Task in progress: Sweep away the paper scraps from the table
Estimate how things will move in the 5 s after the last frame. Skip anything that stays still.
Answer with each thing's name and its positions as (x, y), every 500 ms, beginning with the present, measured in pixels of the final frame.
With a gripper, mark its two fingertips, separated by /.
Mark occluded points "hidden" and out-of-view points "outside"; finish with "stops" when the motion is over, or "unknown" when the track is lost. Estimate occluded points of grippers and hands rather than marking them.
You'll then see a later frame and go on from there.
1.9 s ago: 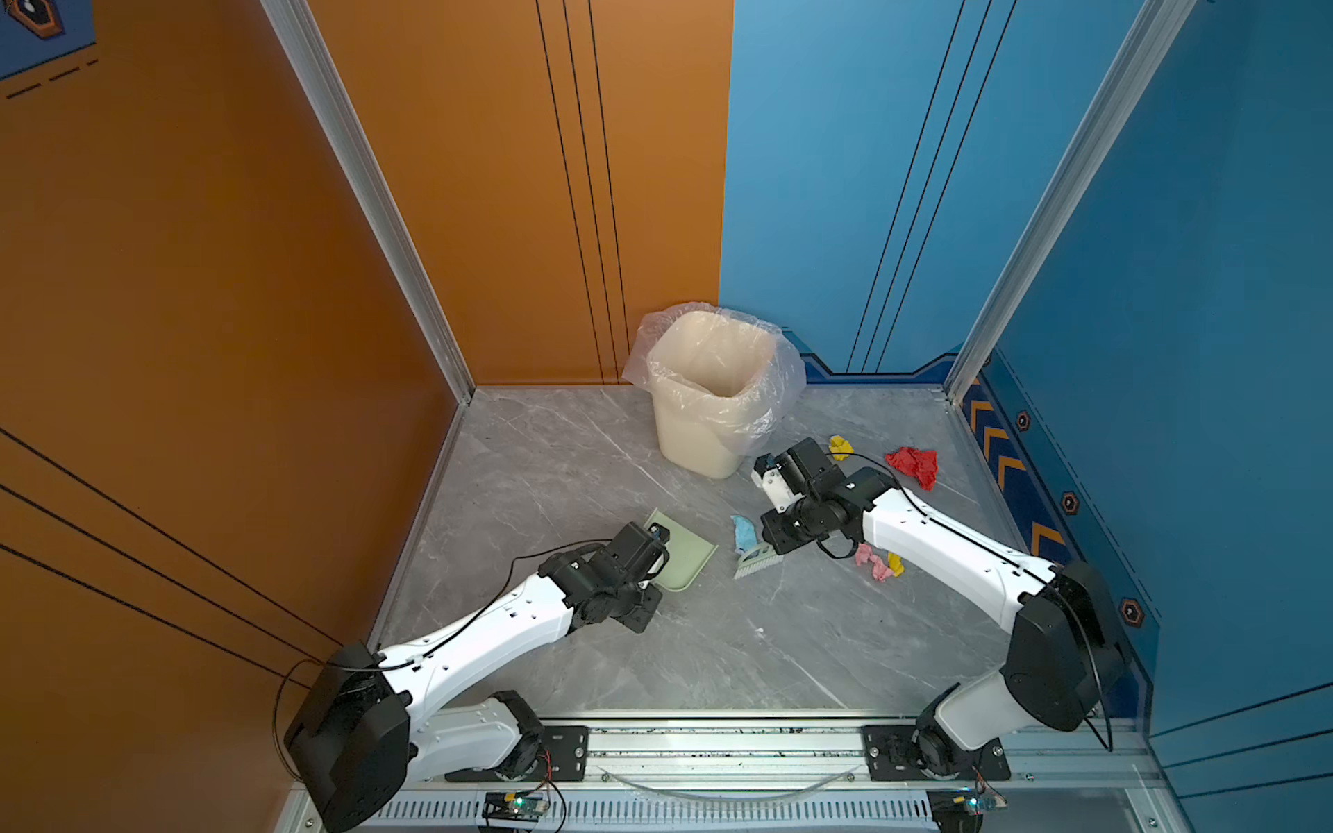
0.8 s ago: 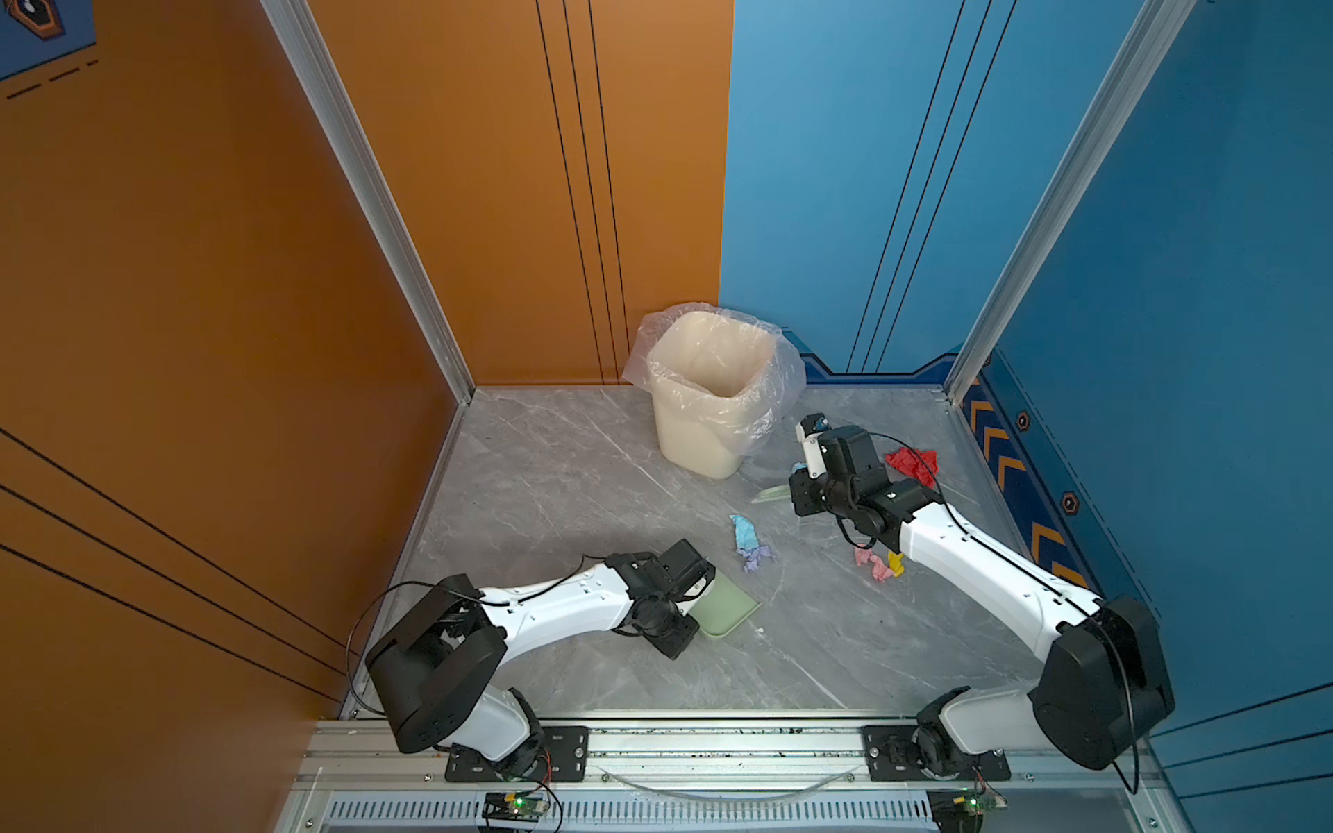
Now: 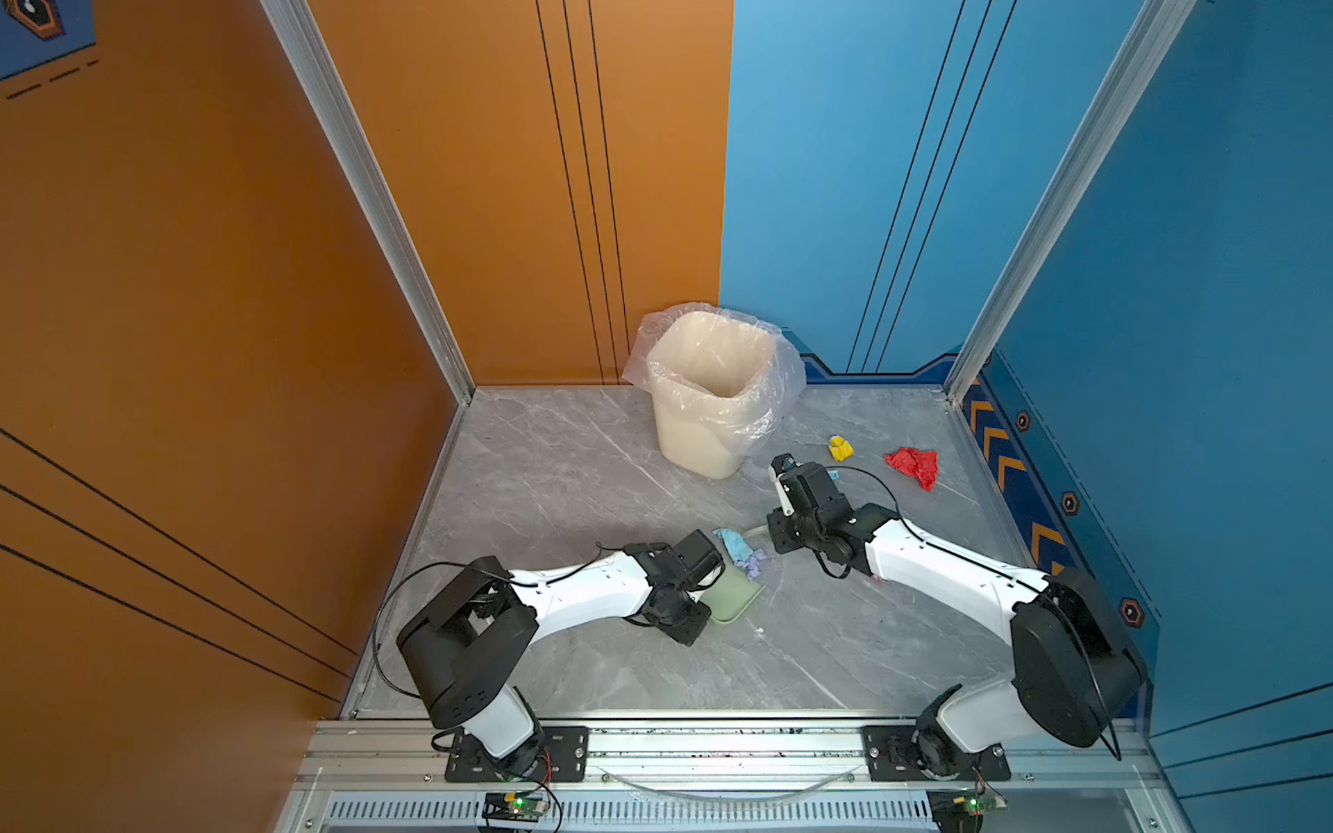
pale green dustpan: (721, 591) (721, 590) (721, 589) (721, 589) (722, 587) (724, 585) (725, 585) (725, 585) (725, 585) (722, 582) (720, 559)
pale green hand brush: (769, 527) (767, 553) (773, 528) (757, 534) (771, 545) (774, 563) (767, 572) (776, 536) (765, 535) (779, 530) (800, 523)
purple paper scrap: (754, 562) (749, 580) (748, 583) (748, 583) (748, 582) (736, 588) (724, 596) (725, 596) (726, 596) (724, 593) (720, 570)
robot's left gripper: (683, 625)/(692, 631) (683, 624)/(692, 629) (684, 624)/(692, 629) (684, 624)/(692, 629) (686, 621)/(695, 627) (687, 621)/(695, 626) (688, 620)/(696, 625) (688, 620)/(697, 625) (689, 619)/(698, 625) (689, 618)/(697, 624) (681, 593)/(690, 599)
robot's right gripper: (774, 521)/(783, 519) (766, 550)/(774, 545) (781, 516)/(789, 513) (754, 528)/(762, 524) (786, 514)/(794, 510) (777, 558)/(784, 553) (762, 567)/(768, 561) (793, 522)/(801, 518) (771, 528)/(779, 524) (776, 531)/(784, 527) (806, 518)/(815, 515)

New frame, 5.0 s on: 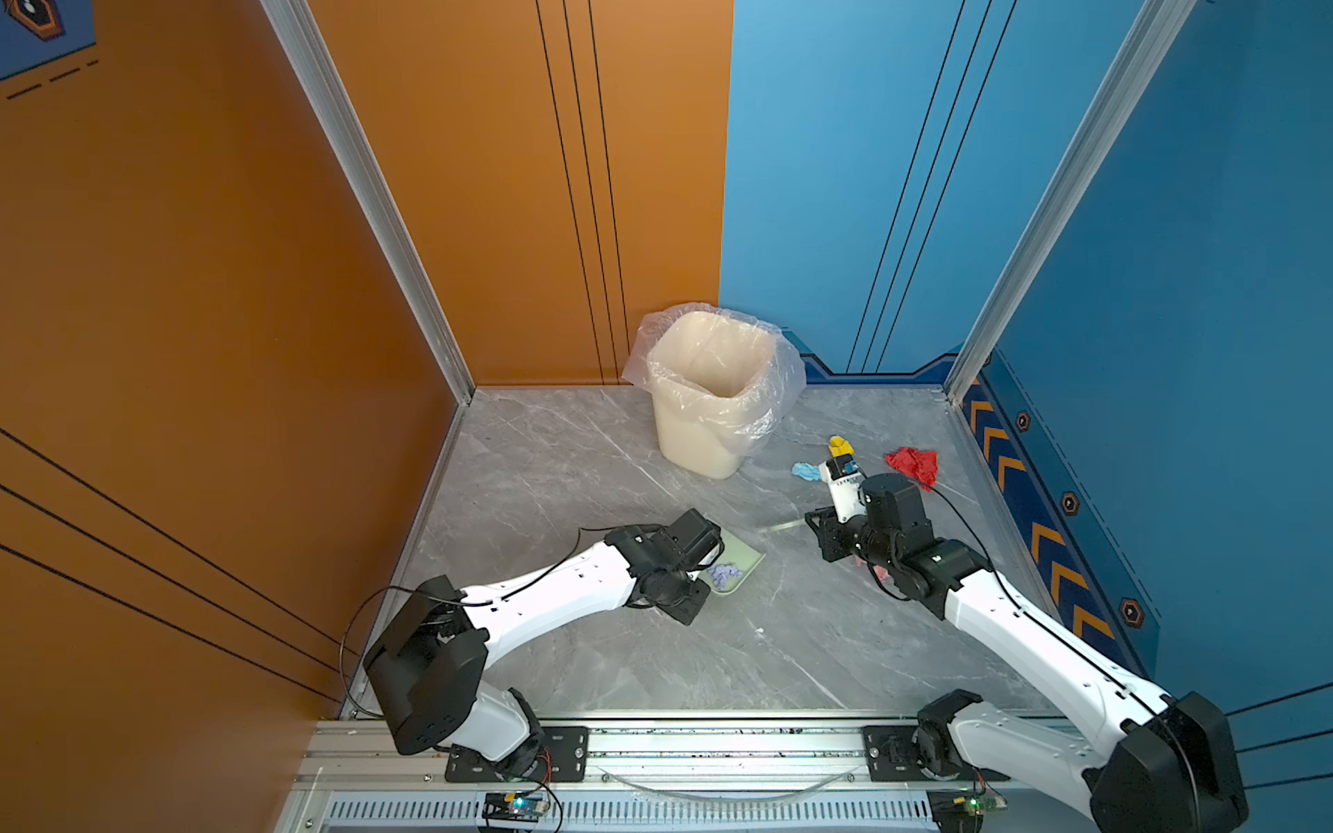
pale green dustpan: (721, 562) (707, 519) (684, 459) (654, 409) (634, 360) (637, 323) (661, 297) (681, 291) (696, 296) (701, 291) (700, 280)
pale green hand brush: (800, 523) (800, 524) (790, 533) (784, 540) (783, 541) (786, 541) (790, 544) (794, 546) (798, 547) (832, 544) (885, 539)
purple paper scrap: (721, 573) (705, 531) (686, 481) (657, 432) (636, 377) (638, 343) hidden hidden hidden hidden hidden
robot's left gripper: (682, 596)/(691, 602) (664, 552)/(674, 558) (638, 500)/(648, 507) (607, 451)/(617, 457) (583, 402)/(594, 407) (589, 352)/(599, 357) (623, 340)/(631, 346) (651, 312)/(655, 322) (657, 309)/(658, 319) (659, 298)/(660, 308) (645, 300)/(652, 310)
robot's right gripper: (807, 517)/(815, 515) (811, 517)/(819, 514) (803, 527)/(811, 525) (797, 532)/(804, 530) (797, 534)/(805, 531) (800, 534)/(807, 531) (805, 537)/(813, 535) (812, 540)/(820, 538) (813, 541)/(820, 539) (819, 536)/(827, 534) (863, 522)/(873, 522)

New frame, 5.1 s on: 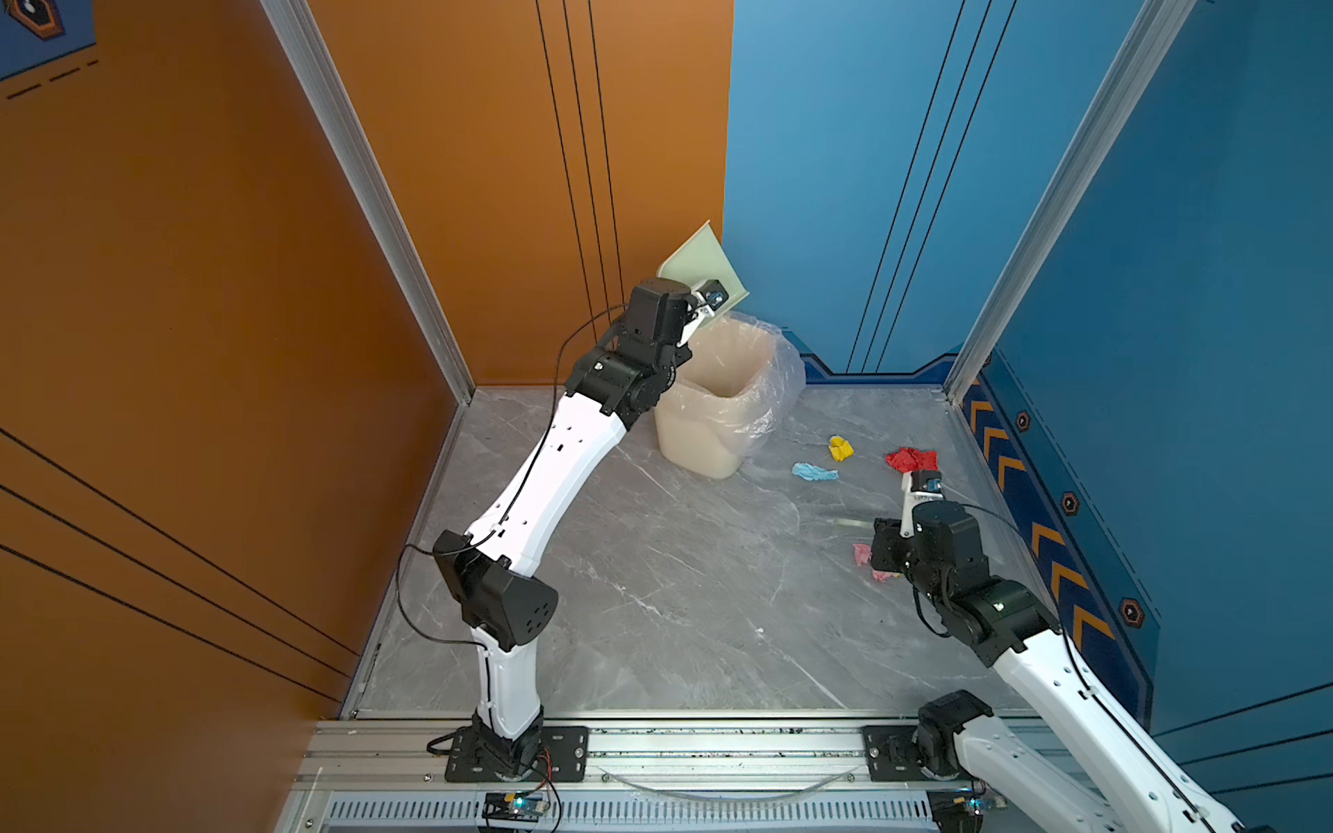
pale green dustpan: (700, 277) (711, 354) (723, 427) (744, 489) (750, 514) (752, 552) (761, 555) stops
pale green hand brush: (900, 537) (918, 528) (902, 496) (875, 444) (860, 431) (852, 429) (834, 449) (806, 473) (811, 494) (826, 505) (831, 518)
light blue paper scrap: (814, 473) (814, 473) (814, 473) (814, 473) (814, 473) (814, 473) (812, 478) (794, 507) (789, 537) (788, 539) (779, 550)
crumpled yellow paper scrap: (839, 448) (839, 448) (839, 448) (839, 448) (839, 448) (839, 448) (829, 465) (806, 497) (796, 521) (795, 524) (795, 542)
robot's left gripper: (651, 313)/(659, 322) (667, 400)/(677, 408) (682, 472)/(692, 479) (699, 531)/(708, 538) (709, 553)/(718, 559) (714, 580)/(722, 586) (725, 583)/(733, 589) (732, 586)/(741, 591) stops
robot's right gripper: (877, 523)/(888, 524) (921, 520)/(932, 524) (917, 492)/(927, 496) (892, 441)/(902, 445) (873, 423)/(882, 427) (869, 420)/(877, 424) (851, 433)/(859, 435) (808, 478)/(817, 480) (831, 481)/(840, 483) (828, 500)/(837, 501) (812, 536)/(821, 536)

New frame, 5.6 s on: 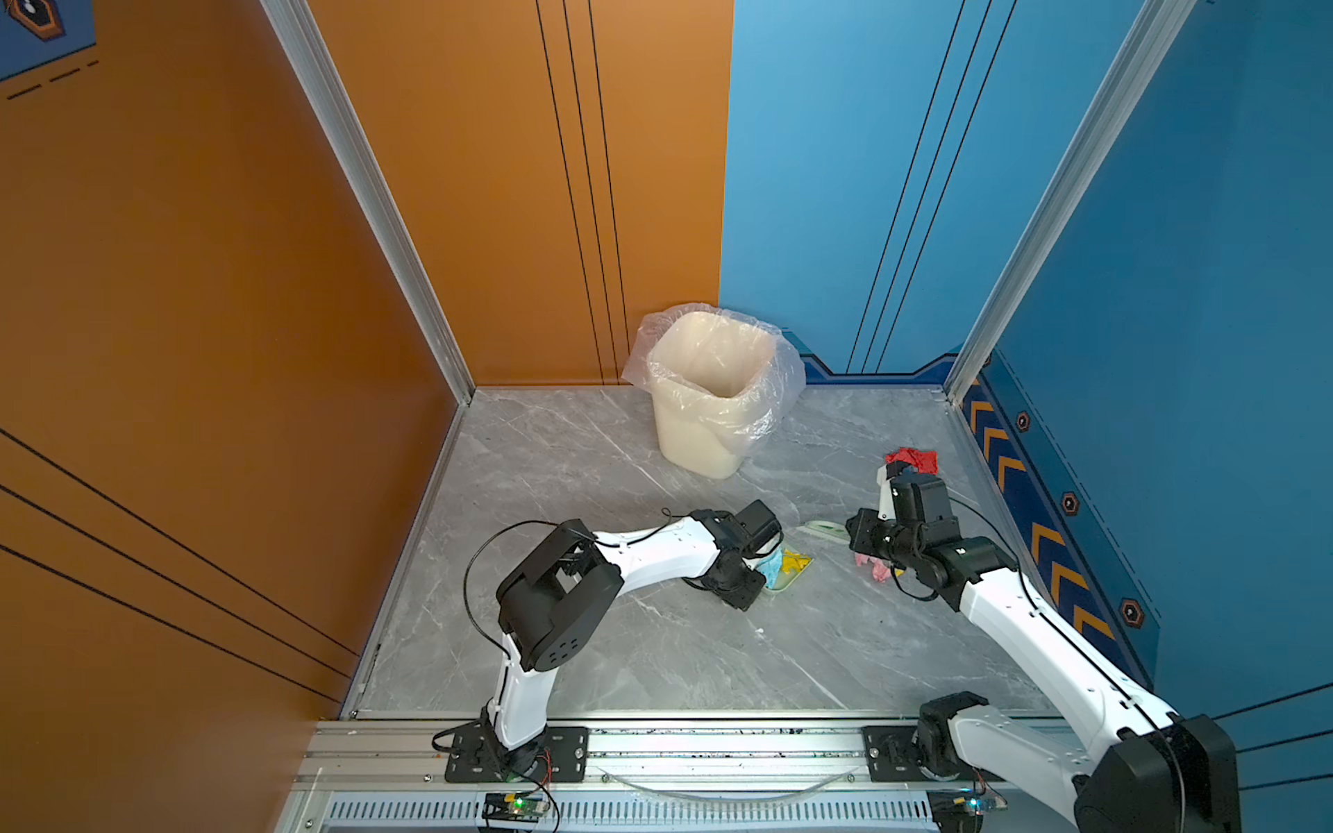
pale green dustpan: (771, 560) (772, 554) (778, 532) (775, 494) (775, 471) (758, 444) (704, 389) (696, 360) (679, 331) (678, 317) (687, 311)
pale green hand brush: (837, 533) (848, 537) (856, 536) (856, 537) (856, 537) (856, 537) (858, 537) (858, 539) stops
light blue paper scrap: (769, 562) (771, 556) (774, 534) (769, 498) (764, 477) (750, 450) (698, 396) (687, 373) hidden hidden hidden
crumpled yellow paper scrap: (794, 562) (797, 553) (801, 532) (798, 496) (796, 473) (781, 448) (727, 387) (710, 360) (705, 344) (709, 344) hidden
robot's left gripper: (736, 593)/(744, 599) (736, 583)/(744, 589) (738, 562)/(747, 569) (730, 527)/(738, 534) (726, 504)/(735, 512) (710, 483)/(720, 490) (666, 434)/(676, 439) (653, 402)/(664, 406) (647, 376)/(657, 381) (643, 361)/(651, 368) (649, 346)/(654, 355)
robot's right gripper: (848, 524)/(857, 527) (861, 528)/(870, 531) (870, 526)/(879, 530) (869, 528)/(878, 531) (869, 529)/(878, 532) (869, 529)/(878, 532) (871, 528)/(880, 531) (872, 531)/(881, 534) (876, 532)/(885, 536) stops

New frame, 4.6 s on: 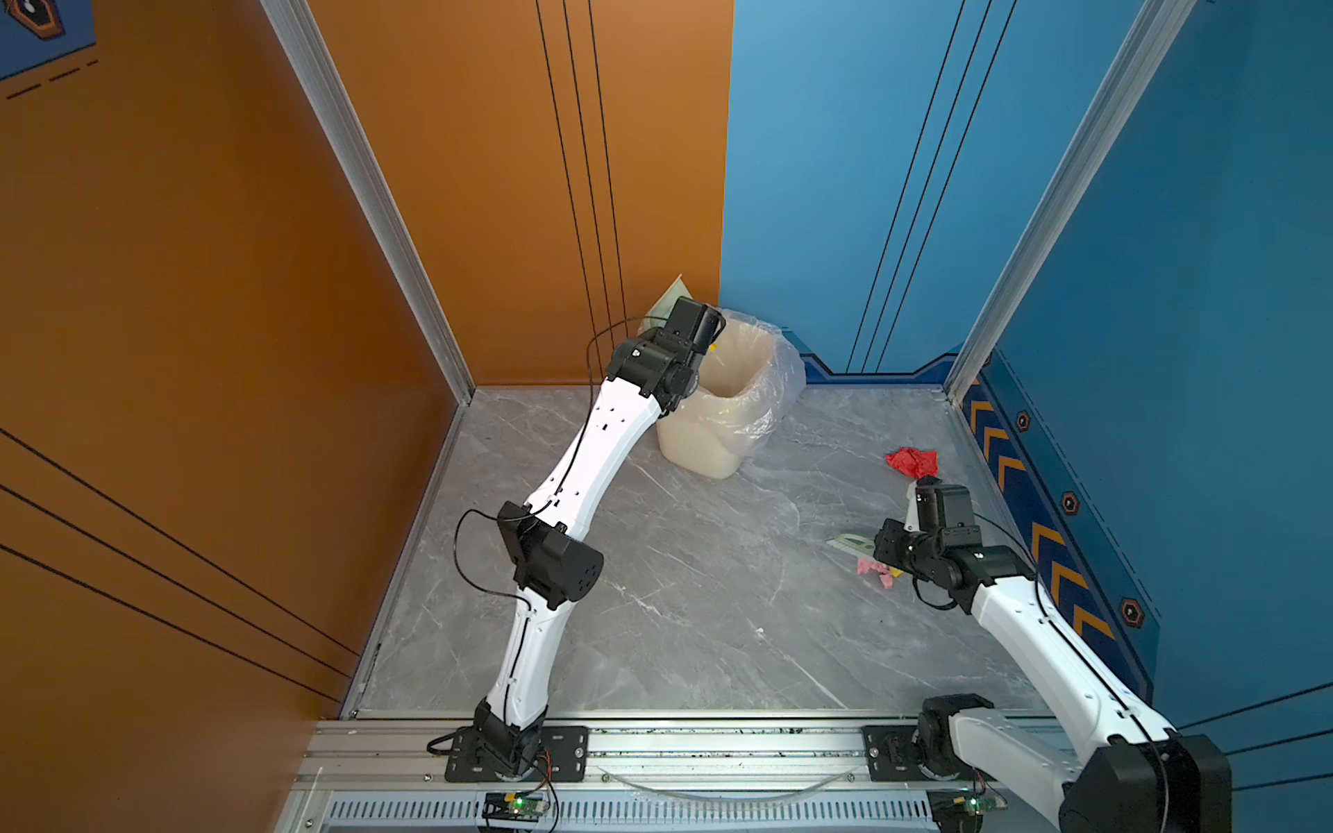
pale green dustpan: (679, 314) (689, 310) (692, 316) (694, 313) (695, 299) (696, 287) (708, 313) (719, 338) (728, 385) (745, 440) (775, 489)
pale green hand brush: (864, 548) (864, 548) (864, 548) (866, 546) (872, 541) (877, 537) (880, 538) (883, 539) (883, 538) (885, 532) (892, 563)
robot's left gripper: (643, 358)/(650, 365) (650, 344)/(654, 354) (648, 335)/(650, 345) (652, 326)/(652, 337) (645, 316)/(647, 326) (651, 320)/(657, 330) (676, 358)/(685, 366) (686, 386)/(696, 391) (701, 437)/(711, 440) (717, 493)/(726, 497) (737, 534)/(746, 539)
robot's right gripper: (877, 540)/(886, 543) (878, 539)/(887, 543) (878, 540)/(887, 544) (878, 541)/(887, 544) (881, 538)/(890, 541) (892, 529)/(902, 532) (898, 532)/(908, 535) (898, 532)/(908, 535) (899, 528)/(909, 531) (898, 522)/(908, 525) (900, 548)/(911, 552)

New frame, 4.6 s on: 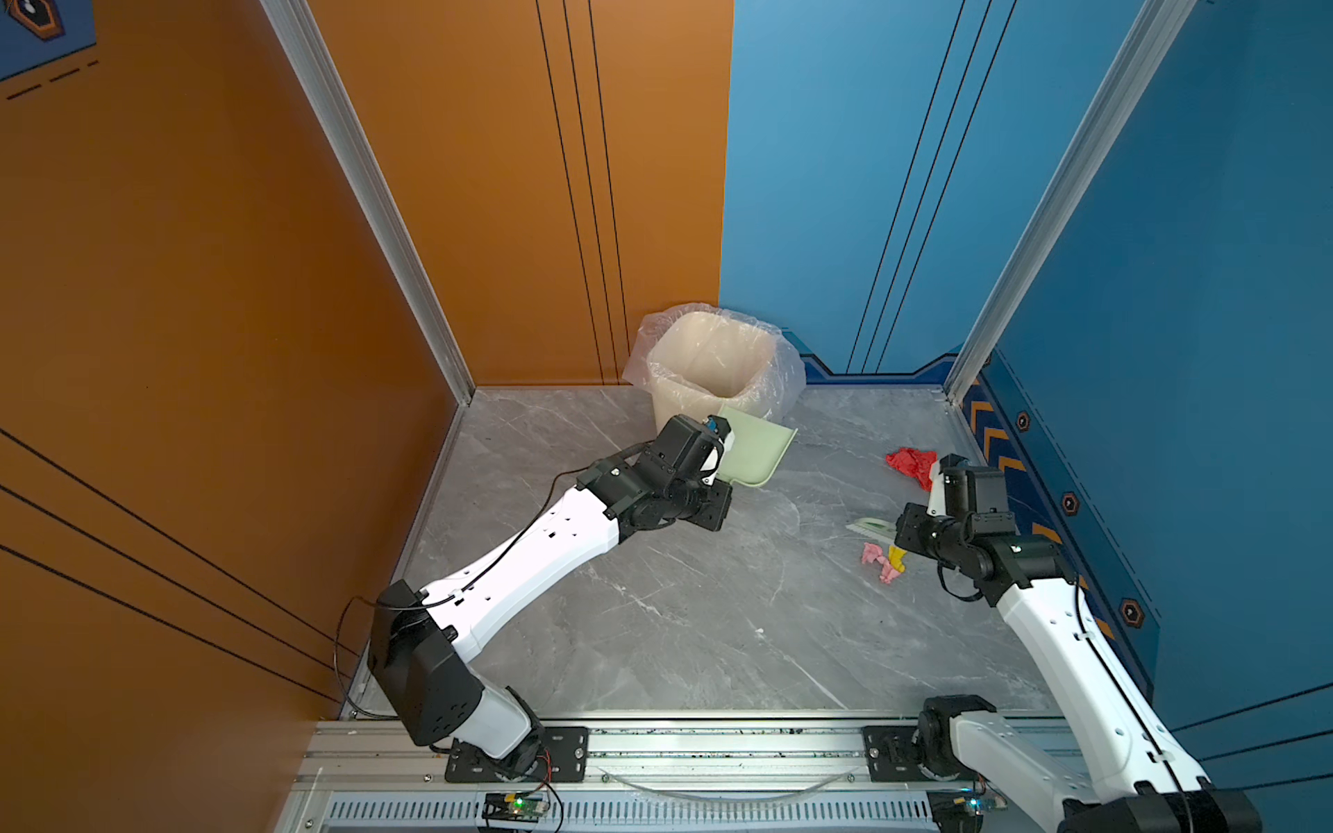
pale green dustpan: (748, 448) (779, 496) (782, 532) (781, 559) (780, 566) (786, 567) stops
pale green hand brush: (885, 531) (894, 569) (892, 570) (888, 550) (899, 514) (936, 517) (951, 532) (923, 525) (919, 519) (917, 515) (896, 518)
long yellow paper scrap: (898, 556) (898, 552) hidden hidden (911, 535) (910, 535) (910, 535) (894, 525) (880, 523) (870, 524) (867, 529)
pink paper scrap: (879, 562) (879, 556) (878, 552) (874, 539) (871, 523) (871, 523) (871, 523) (866, 521) (858, 519) (851, 516) (844, 516)
robot's left gripper: (719, 498)/(729, 502) (741, 540)/(750, 546) (748, 568)/(756, 574) (741, 588)/(749, 594) (738, 594)/(745, 600) (744, 587)/(751, 594) stops
robot's right gripper: (899, 522)/(910, 526) (901, 552)/(911, 556) (897, 566)/(907, 570) (893, 536)/(903, 539) (888, 501)/(898, 504) (970, 521)/(981, 527) (969, 532)/(979, 539) (931, 529)/(941, 534) (904, 523)/(914, 527) (933, 508)/(942, 514) (904, 511)/(912, 517)

